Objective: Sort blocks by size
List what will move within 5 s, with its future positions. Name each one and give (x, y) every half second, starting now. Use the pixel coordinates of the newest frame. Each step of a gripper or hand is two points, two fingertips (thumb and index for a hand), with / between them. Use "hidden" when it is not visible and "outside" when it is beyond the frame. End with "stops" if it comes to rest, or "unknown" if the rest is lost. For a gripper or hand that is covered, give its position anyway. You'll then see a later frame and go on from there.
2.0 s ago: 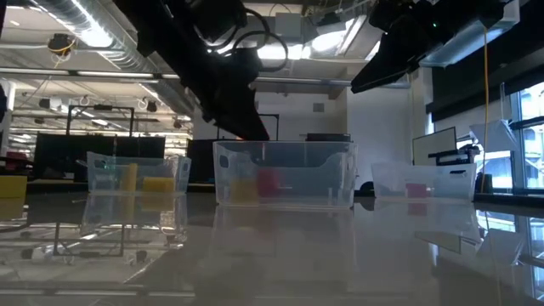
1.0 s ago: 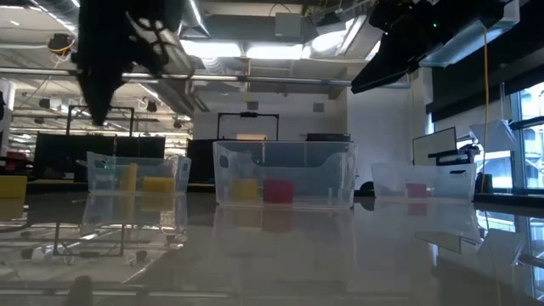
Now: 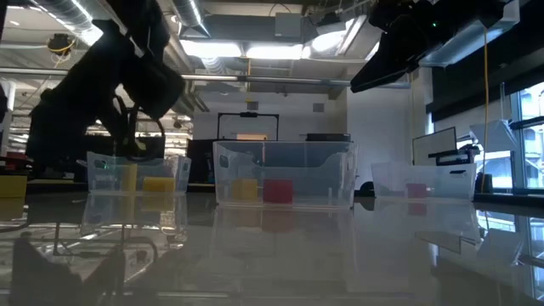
yellow cube: (11, 187) (27, 187) (42, 188) (86, 190) (92, 190) (96, 190) (97, 190) (102, 186) (140, 151) (210, 108) (251, 114)
robot's left gripper: (29, 153)/(29, 153) (8, 164)/(8, 164) (7, 175)/(7, 175) (84, 173)/(84, 173) (119, 116)/(119, 116) (90, 150)/(105, 153) (92, 179)/(108, 181) (106, 194)/(113, 194) (154, 154)/(159, 151) (224, 100)/(230, 95) (258, 126)/(266, 124)

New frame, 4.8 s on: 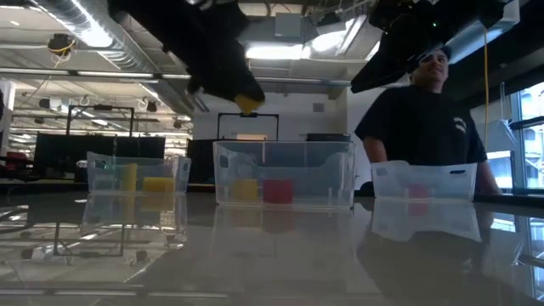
yellow cube: (249, 101) (254, 133) (251, 191) stops
hand on the left: outside outside (310, 151)/(306, 156) (357, 80)/(360, 72) (366, 80)/(370, 73) (371, 80)/(374, 73) stops
hand on the right: outside outside (454, 168)/(460, 173) (400, 75)/(397, 68) (402, 78)/(401, 71) (404, 79)/(403, 73) (405, 80)/(404, 74) stops
robot's left gripper: (255, 106)/(262, 102) (258, 135)/(267, 133) (255, 120)/(267, 115) (232, 61)/(235, 51) (161, 50)/(147, 33) outside outside outside outside outside outside

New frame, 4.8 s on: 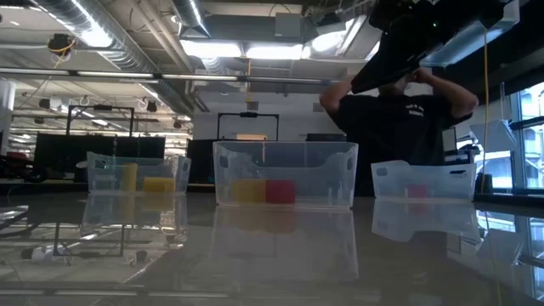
blue cube: hidden hidden hidden hidden hidden (93, 59) (192, 76) (229, 111) (247, 156) (239, 190) (239, 190)
robot's left gripper: outside outside outside outside outside (110, 64)/(115, 57) (210, 80)/(215, 77) (253, 123)/(260, 123) (253, 137)/(263, 136) (241, 102)/(250, 96) (245, 32)/(249, 16)

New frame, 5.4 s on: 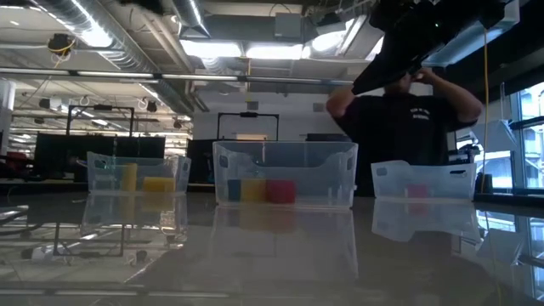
hand on the left: (379, 82)/(382, 76) (403, 85)/(405, 77) outside outside outside outside outside outside outside outside outside
hand on the right: (412, 80)/(412, 74) (432, 81)/(432, 72) outside outside outside outside outside outside outside outside outside
robot's left gripper: (160, 14)/outside outside outside outside outside outside outside outside outside (85, 48)/(84, 37) (189, 77)/(193, 72)

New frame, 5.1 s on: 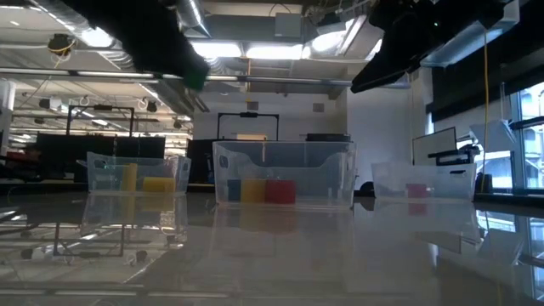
green cube: (195, 76) (237, 111) hidden hidden hidden hidden hidden hidden hidden hidden hidden
blue cube: hidden hidden hidden hidden hidden hidden hidden hidden hidden (383, 114) (341, 161)
robot's left gripper: (208, 78)/(212, 72) (252, 113)/(258, 110) (256, 132)/(265, 126) (251, 124)/(258, 119) (246, 125)/(252, 119) (246, 125)/(253, 117) (246, 125)/(253, 116) (246, 125)/(253, 116) (242, 125)/(248, 116) (216, 93)/(216, 78) (206, 87)/(205, 73)
robot's right gripper: (354, 83)/(353, 91) (353, 82)/(353, 91) (355, 82)/(354, 92) (426, 78)/(418, 101) outside outside outside outside outside (374, 115)/(376, 119) (313, 122)/(321, 124)

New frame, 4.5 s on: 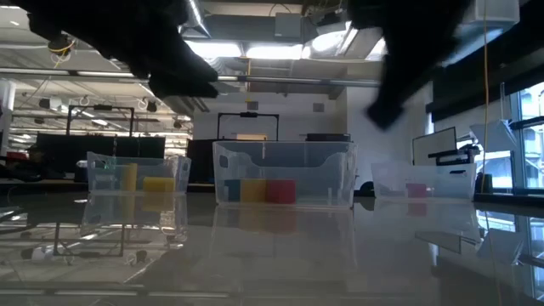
blue cube: (383, 114) (341, 161) (316, 190) stops
robot's left gripper: (216, 93)/(216, 78) (206, 87)/(205, 73) stops
robot's right gripper: (374, 115)/(376, 119) (313, 122)/(321, 124) (314, 140)/(327, 141) (490, 71)/(479, 79) outside outside outside outside outside outside outside

